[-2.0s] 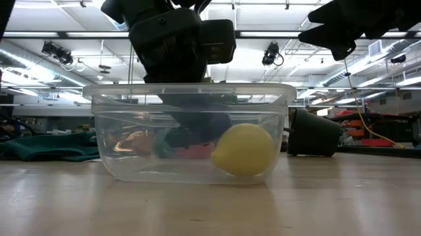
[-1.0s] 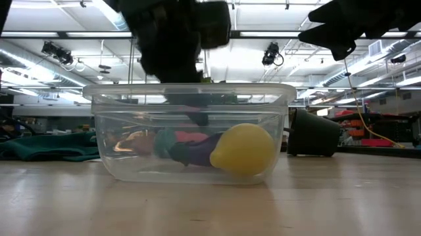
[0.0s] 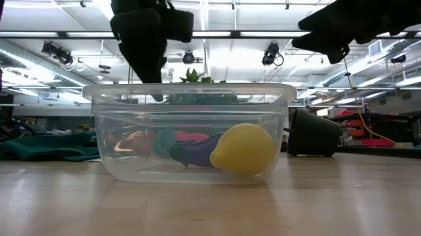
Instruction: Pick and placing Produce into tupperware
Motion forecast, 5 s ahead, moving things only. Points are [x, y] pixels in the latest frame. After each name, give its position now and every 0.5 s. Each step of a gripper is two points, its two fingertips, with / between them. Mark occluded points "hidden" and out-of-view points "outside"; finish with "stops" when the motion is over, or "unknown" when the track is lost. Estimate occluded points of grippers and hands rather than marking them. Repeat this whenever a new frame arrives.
robot's left gripper: [161, 101]/[161, 100] [142, 111]/[142, 112] [163, 99]/[165, 95] [163, 111]/[165, 107] [163, 111]/[164, 106] [164, 115]/[168, 107] [161, 144]/[166, 139] [167, 148]/[173, 142] [167, 148]/[172, 141] [168, 147]/[172, 141] [170, 146]/[174, 141]
robot's right gripper: [296, 31]/[291, 43] [288, 39]/[285, 50] [285, 51]/[283, 60] [281, 58]/[279, 67] [280, 65]/[279, 73] stops

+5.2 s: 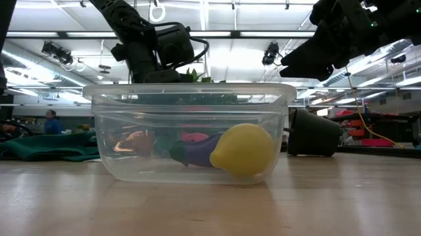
purple toy eggplant: [200, 150] [200, 150] [200, 150] [200, 150] [200, 150] [200, 150] [202, 150] [206, 150] [209, 149] stops
green toy bell pepper: [167, 143] [167, 143] [174, 132] [184, 100] [190, 71] [179, 88] [165, 117] [166, 142] [163, 143] [170, 146] [170, 146]
robot's left gripper: [170, 146]/[173, 141] [171, 143]/[174, 139] [179, 129]/[181, 124] [197, 96]/[198, 86] [200, 74]/[199, 58] [199, 86]/[198, 70] [175, 129]/[174, 119] [186, 131]/[186, 119] [194, 100]/[193, 79] [179, 87]/[180, 81] [177, 96]/[181, 95]
robot's right gripper: [280, 65]/[279, 73] [280, 65]/[279, 73] [280, 66]/[279, 74] [280, 66]/[279, 74] [283, 64]/[280, 73] [308, 44]/[296, 60] [309, 39]/[297, 56] [309, 39]/[297, 57] [310, 41]/[297, 58] [304, 46]/[294, 61] [303, 46]/[293, 61]

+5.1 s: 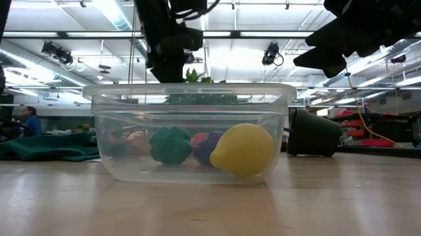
robot's left gripper: [175, 96]/[180, 96] [163, 129]/[172, 132] [165, 128]/[179, 130] [166, 125]/[191, 124] [164, 126]/[191, 125] [168, 135]/[196, 135] [169, 137]/[197, 138] [171, 145]/[199, 146] [174, 144]/[196, 145] [177, 138]/[198, 139] [184, 110]/[205, 105]
robot's right gripper: [303, 47]/[293, 61] [302, 48]/[293, 62] [301, 49]/[293, 63] [302, 51]/[293, 64] [302, 50]/[293, 64] [302, 50]/[293, 64] [302, 50]/[293, 64] [302, 51]/[293, 65] [302, 52]/[293, 65] [302, 52]/[293, 65] [297, 54]/[291, 66]

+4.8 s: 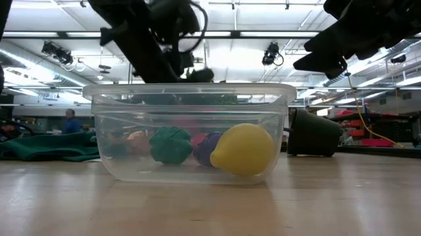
green toy bell pepper: [170, 146] [170, 146] [170, 146] [170, 146] [170, 146] [179, 146] stops
red toy apple: [186, 128] [187, 100] [193, 83] [199, 67] [209, 80] [220, 93] [231, 110] [243, 128] [247, 136] stops
robot's left gripper: [182, 121]/[202, 119] [186, 97]/[206, 90] [194, 84]/[215, 70] [200, 75]/[220, 52] [205, 86]/[230, 68] [213, 100]/[241, 80] [217, 95]/[248, 71] [214, 85]/[243, 67] [179, 88]/[203, 82] [167, 105]/[189, 103] [189, 107]/[210, 101]
robot's right gripper: [302, 52]/[293, 65] [289, 55]/[287, 64] [293, 44]/[289, 56] [294, 42]/[289, 55] [295, 41]/[290, 55] [298, 40]/[291, 54] [298, 40]/[291, 54] [298, 41]/[291, 54] [294, 46]/[289, 59] [279, 61]/[275, 70] [270, 85]/[269, 91]

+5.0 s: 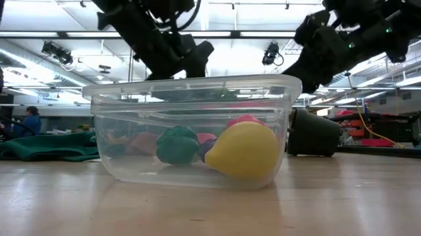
red toy tomato with seam: [204, 144] [204, 144] [204, 144] [204, 144] [204, 144] [204, 144] [204, 144] [206, 141] [215, 123] [224, 106] [225, 100]
robot's left gripper: [189, 107]/[210, 101] [187, 120]/[214, 106] [185, 133]/[214, 117] [190, 148]/[220, 133] [192, 149]/[222, 134] [194, 148]/[224, 132] [196, 155]/[226, 141] [200, 154]/[223, 143] [219, 137]/[238, 125] [224, 115]/[242, 104] [225, 110]/[244, 97]
robot's right gripper: [270, 85]/[269, 91] [261, 86]/[261, 91] [261, 87]/[260, 91] [261, 86]/[260, 91] [261, 87]/[260, 91] [261, 87]/[260, 91] [261, 87]/[260, 91] [261, 87]/[260, 91] [261, 87]/[260, 91] [266, 93]/[264, 97] [285, 56]/[274, 67]

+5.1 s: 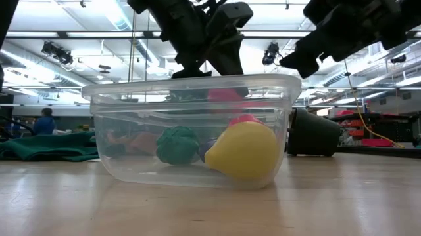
red toy tomato with seam: [224, 99] [215, 78] [206, 56] [193, 74] [181, 112] [180, 113] [165, 129] [150, 146] stops
robot's left gripper: [225, 109]/[244, 96] [233, 85]/[253, 68] [221, 73]/[245, 47] [195, 97]/[224, 74] [184, 125]/[212, 112] [183, 128]/[211, 116] [184, 128]/[217, 114] [199, 97]/[228, 83] [160, 73]/[177, 79] [128, 70]/[141, 78] [136, 78]/[146, 73]
robot's right gripper: [292, 49]/[279, 61] [308, 39]/[290, 55] [319, 30]/[298, 48] [317, 24]/[296, 43] [316, 22]/[295, 41] [316, 22]/[295, 41] [316, 22]/[295, 41] [316, 22]/[295, 41] [301, 36]/[286, 50] [273, 62]/[267, 71] [263, 67]/[260, 75]

